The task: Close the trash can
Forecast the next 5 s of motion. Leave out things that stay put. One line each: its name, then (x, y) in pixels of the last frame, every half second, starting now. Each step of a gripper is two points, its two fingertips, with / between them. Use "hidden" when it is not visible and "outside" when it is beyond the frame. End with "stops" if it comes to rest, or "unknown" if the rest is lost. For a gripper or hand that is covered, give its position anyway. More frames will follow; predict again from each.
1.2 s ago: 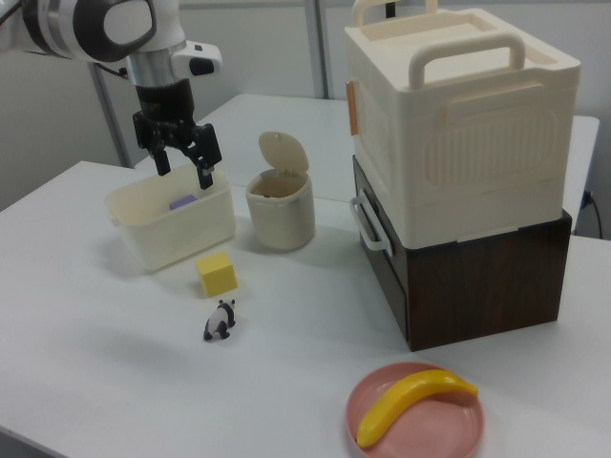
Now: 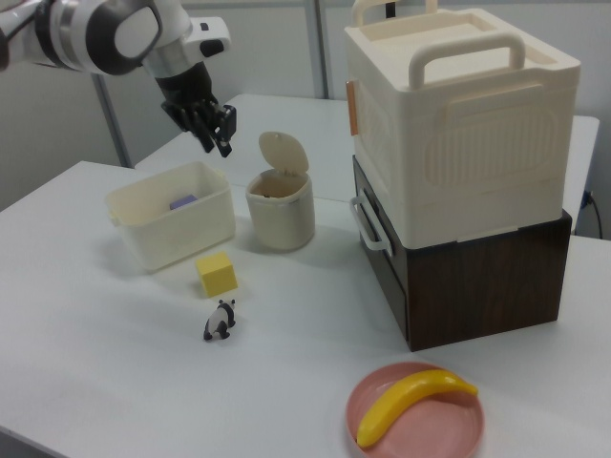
cream trash can lid: (284, 154) (284, 154) (284, 154) (284, 154) (284, 154) (284, 154) (283, 154) (281, 157) (280, 163) (279, 171) (279, 178)
gripper: (228, 153)/(211, 149) (234, 143)/(234, 143) (249, 127)/(248, 127) (268, 105)/(268, 105) (279, 114)/(279, 114) (283, 125)/(283, 125) (284, 128)/(284, 128) (283, 138)/(283, 138) (276, 148)/(275, 148) (271, 166)/(271, 166) (270, 181)/(270, 181)

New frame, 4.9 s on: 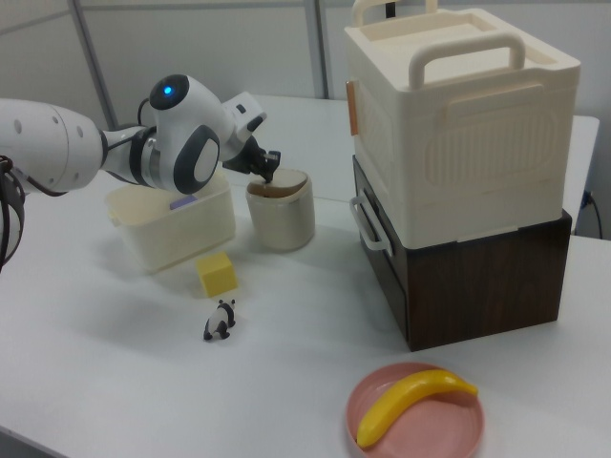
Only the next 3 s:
gripper: (271, 177)/(270, 177) (270, 188)/(270, 188) (269, 178)/(269, 178) (235, 167)/(229, 167) (201, 191)/(161, 184) (197, 187)/(159, 176) (202, 188)/(163, 177)

